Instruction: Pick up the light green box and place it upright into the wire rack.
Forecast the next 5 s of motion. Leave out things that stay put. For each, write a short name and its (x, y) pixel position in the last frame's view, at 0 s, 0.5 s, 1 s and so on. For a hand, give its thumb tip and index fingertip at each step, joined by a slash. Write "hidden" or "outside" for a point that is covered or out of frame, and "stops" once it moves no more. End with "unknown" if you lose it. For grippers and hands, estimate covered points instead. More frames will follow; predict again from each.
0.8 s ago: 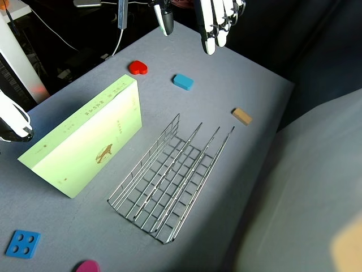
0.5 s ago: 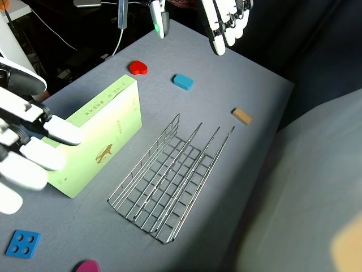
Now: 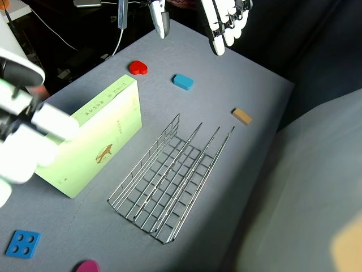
light green box: (86, 135) (86, 135) (86, 135) (86, 135) (86, 135) (86, 135) (83, 134) (77, 132) (71, 130) (92, 125) (121, 130)
left robot hand: (42, 78)/(78, 130) (60, 88)/(106, 116) (71, 97)/(124, 112) (72, 105)/(128, 121) (77, 109)/(130, 124) (80, 112)/(124, 126) (75, 108)/(117, 119) (66, 99)/(113, 109) (57, 91)/(109, 98) (82, 88)/(135, 94) (112, 96)/(161, 103)
right robot hand: (163, 38)/(219, 55) (166, 38)/(222, 54) (170, 38)/(224, 53) stops

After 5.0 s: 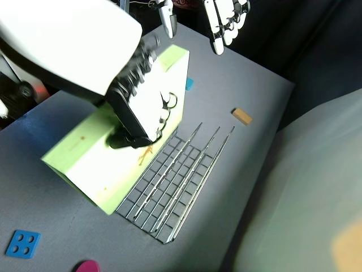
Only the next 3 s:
light green box: (121, 130) (133, 136) (142, 142) (149, 149) (155, 154) (154, 156) (153, 158)
left robot hand: (112, 96)/(161, 103) (125, 105)/(173, 111) (135, 115)/(179, 120) (141, 125)/(182, 130) (147, 132)/(188, 136) (143, 132)/(191, 138) (140, 133)/(194, 140)
right robot hand: (172, 37)/(219, 54) (170, 38)/(216, 55) (168, 38)/(214, 55) (165, 38)/(212, 56) (160, 38)/(208, 57) (154, 40)/(203, 60) (148, 42)/(197, 63)

